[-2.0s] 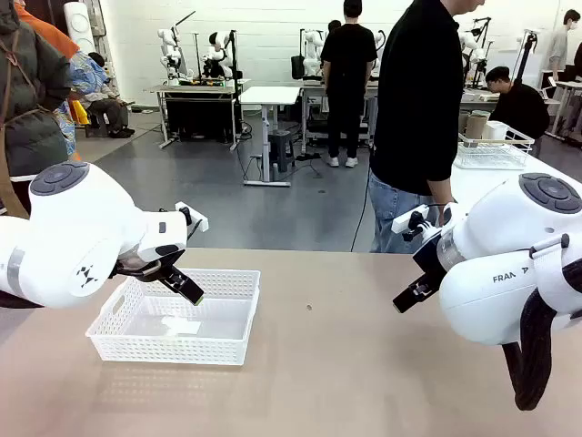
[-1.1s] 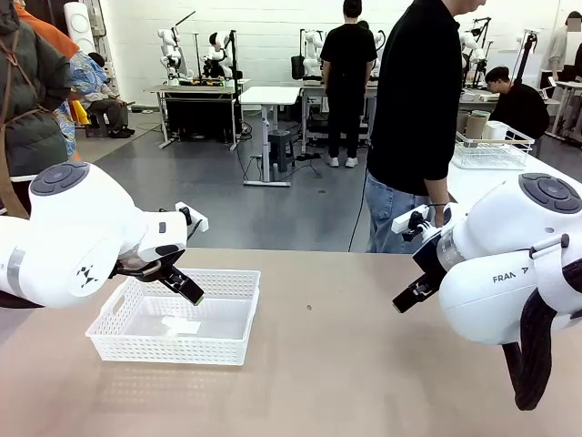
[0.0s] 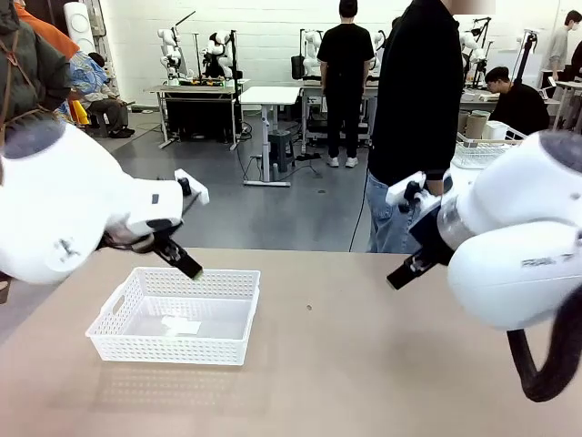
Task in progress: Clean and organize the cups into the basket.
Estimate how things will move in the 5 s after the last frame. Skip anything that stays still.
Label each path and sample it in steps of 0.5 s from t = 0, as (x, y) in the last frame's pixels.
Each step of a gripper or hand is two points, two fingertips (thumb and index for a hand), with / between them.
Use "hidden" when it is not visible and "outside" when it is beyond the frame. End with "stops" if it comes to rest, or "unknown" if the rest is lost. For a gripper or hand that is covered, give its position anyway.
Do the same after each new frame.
tall brown cup: (476, 129) (476, 129) (476, 128) (478, 115) (496, 101) (491, 106) (492, 105) (485, 110) (478, 103) (477, 110) (483, 147)
blue cloth: hidden hidden hidden (518, 175) (517, 140) (512, 126) (507, 132) (511, 134) (502, 132) (496, 140) (485, 156)
hand on the left: (447, 216)/(441, 229) (451, 211)/(436, 225) outside (533, 146)/(539, 153) (525, 100)/(531, 107) (506, 94)/(511, 101) (518, 97)/(523, 105) (508, 95)/(514, 101) (511, 92)/(518, 97) (509, 90)/(518, 101) (504, 127)/(513, 136)
hand on the right: outside outside (478, 113)/(488, 114) (476, 106)/(486, 100) (496, 90)/(496, 81) (485, 98)/(491, 95) (485, 103)/(492, 97) (483, 101)/(491, 97) outside (476, 106)/(483, 103) (474, 113)/(483, 114)
robot's left gripper: (197, 275)/(170, 251) (144, 270)/(123, 233) (128, 277)/(108, 237) (129, 268)/(107, 243) (79, 219)/(75, 240) (9, 204)/outside outside outside stops
robot's right gripper: (423, 259)/(391, 282) (469, 260)/(431, 293) (491, 293)/(454, 331) (494, 279)/(454, 300) (578, 262)/(569, 234) outside outside outside outside stops

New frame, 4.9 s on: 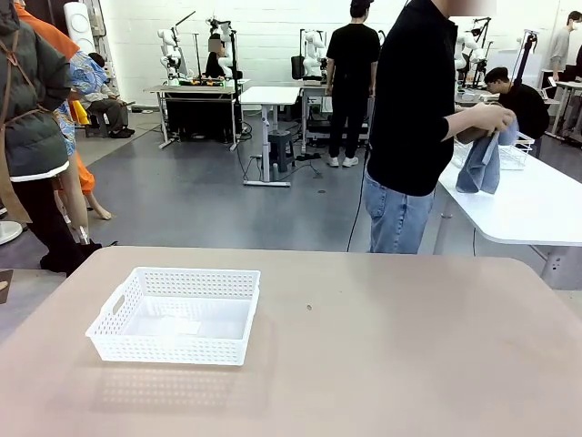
tall brown cup: (478, 127) (503, 228) (463, 297) (456, 311) stops
blue cloth: (485, 155) (485, 161) (481, 166) (477, 166) (467, 152) (460, 144) (456, 141) (457, 142) (465, 148) (467, 144) (466, 134)
hand on the left: (502, 108)/(514, 116) (514, 200)/(509, 217) (479, 259)/(468, 282) (496, 236)/(506, 250) (492, 151)/(500, 163) (482, 112)/(488, 125) (473, 113)/(481, 123) (471, 113)/(479, 121) (479, 112)/(487, 119) (474, 110)/(481, 120) (480, 104)/(480, 119)
hand on the right: (469, 110)/(478, 108) (493, 126)/(499, 136) (491, 127)/(497, 141) (489, 127)/(495, 140) (480, 114)/(487, 116) (471, 108)/(478, 104) (463, 107)/(469, 102) (461, 107)/(468, 103) (471, 110)/(478, 107) (476, 109)/(487, 112) (461, 108)/(469, 106)
robot's left gripper: outside outside outside outside outside (28, 228)/outside (92, 257)/(46, 263) (102, 285)/(57, 283) (114, 301)/(70, 300) (112, 297)/(68, 296) (112, 297)/(68, 296)

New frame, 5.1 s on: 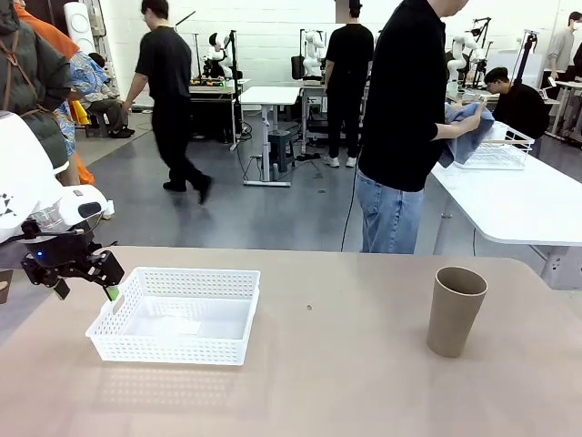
tall brown cup: hidden hidden (457, 114) (464, 112) (471, 110) (478, 108) (479, 108) (481, 109) stops
blue cloth: (466, 132) (466, 136) (473, 137) (480, 132) (488, 126) (496, 120) (494, 117) (492, 117) (491, 119) stops
hand on the left: (482, 103)/(480, 118) (479, 105)/(478, 120) (486, 106)/(484, 120) (486, 103)/(487, 114) (485, 99)/(490, 109) (484, 95)/(493, 103) (487, 95)/(495, 102) (490, 96)/(499, 104) stops
robot's left gripper: (112, 297)/(68, 296) (112, 297)/(68, 296) (113, 307)/(69, 306) (125, 316)/(82, 314) (137, 311)/(94, 310) (137, 311)/(94, 309) (137, 311)/(94, 309) (127, 307)/(84, 306) (114, 311)/(71, 310) (112, 318)/(70, 315) (112, 321)/(70, 316)
robot's right gripper: outside outside (578, 288)/outside (550, 313)/(576, 341) (523, 315)/(546, 342) (507, 308)/(526, 334) (508, 308)/(527, 334) (489, 311)/(511, 340) (482, 309)/(504, 342) (466, 309)/(484, 339) (453, 315)/(471, 344)

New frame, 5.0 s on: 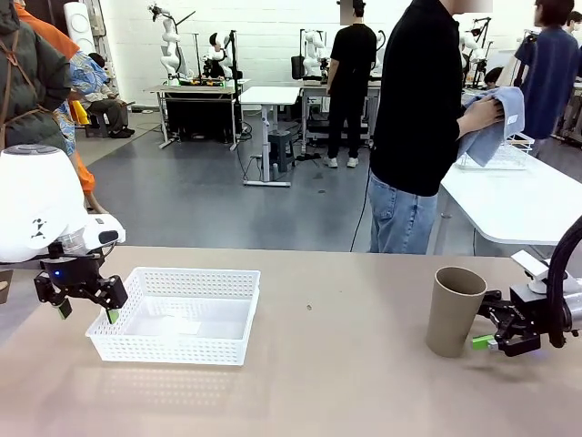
white perforated basket: (177, 316) (177, 316) (177, 316) (177, 316) (177, 316) (176, 317) (177, 320) (183, 312) (232, 310) (265, 310) (292, 314)
tall brown cup: (455, 311) (455, 311) (453, 310) (452, 310) (451, 310) (451, 310) (451, 310) (455, 306) (513, 258) (536, 232) (546, 222)
robot's left gripper: (112, 321)/(70, 316) (112, 328)/(70, 322) (118, 333)/(77, 328) (119, 337)/(87, 333) (116, 340)/(96, 337) (108, 338)/(102, 337) (106, 336)/(104, 335) (115, 334)/(113, 334) (160, 333)/(158, 333) (196, 331)/(194, 331) (223, 335)/(221, 335)
robot's right gripper: (453, 315)/(471, 344) (444, 313)/(460, 341) (436, 311)/(452, 339) (429, 316)/(442, 338) (429, 324)/(433, 332) (429, 327)/(430, 329) (428, 322)/(435, 334) (431, 312)/(445, 335) (477, 270)/(490, 298) (509, 241)/(521, 267) (513, 235)/(525, 260)

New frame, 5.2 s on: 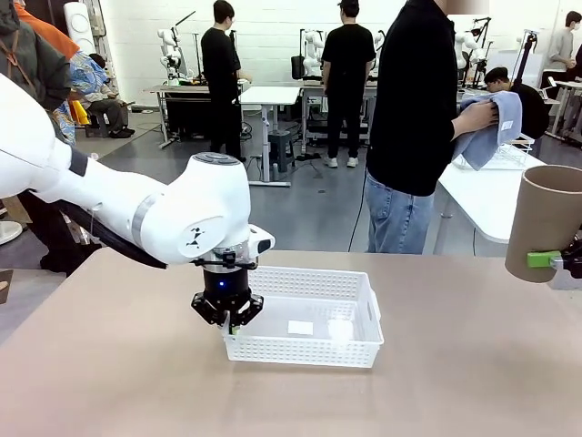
tall brown cup: (546, 222) (545, 223) (513, 215) (451, 214) (416, 247) (410, 247) (396, 254) (354, 268) (328, 279) (326, 292) (334, 304)
blue cloth: (488, 127) (488, 129) (489, 128) (493, 128) (497, 135) (485, 142) (481, 143) (473, 145) (467, 147) (465, 148) hidden
robot's right gripper: (513, 235)/(525, 260) (513, 236)/(525, 260) (490, 231)/(505, 259) (463, 237)/(475, 260) (428, 259)/(439, 277) (421, 259)/(432, 277) (414, 263)/(425, 281) (363, 280)/(373, 297) (338, 288)/(345, 303) (338, 299)/(344, 316) (346, 314)/(352, 332)

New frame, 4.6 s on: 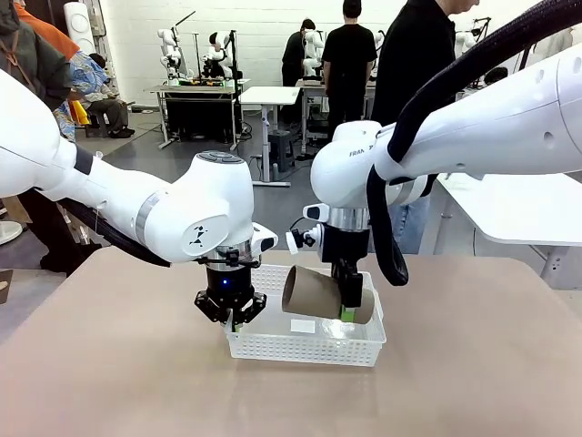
tall brown cup: (326, 295) (336, 306) (332, 321) (334, 327) stops
tall brown cup: hidden hidden hidden hidden hidden hidden (482, 125) (477, 168) (468, 250) (460, 309) (460, 309)
blue cloth: (465, 148) hidden hidden hidden (485, 146) (486, 135) (498, 135) (499, 146) (495, 158) (491, 156) (483, 149)
hand on the left: outside outside outside outside outside (498, 106)/(507, 114) (501, 108)/(510, 114) (494, 147)/(498, 164) (482, 219)/(473, 246) (481, 232)/(469, 254) (495, 140)/(506, 157)
hand on the right: outside outside outside outside outside outside (476, 108)/(486, 108) (492, 116)/(494, 119) (508, 126)/(502, 132) (504, 124)/(498, 131) (494, 113)/(487, 120)
robot's right gripper: (339, 303)/(345, 321) (347, 314)/(353, 332) (347, 315)/(353, 336) (350, 317)/(357, 338) (357, 280)/(363, 302) (445, 213)/(460, 242) (536, 233)/(558, 268) (561, 236)/(576, 261) stops

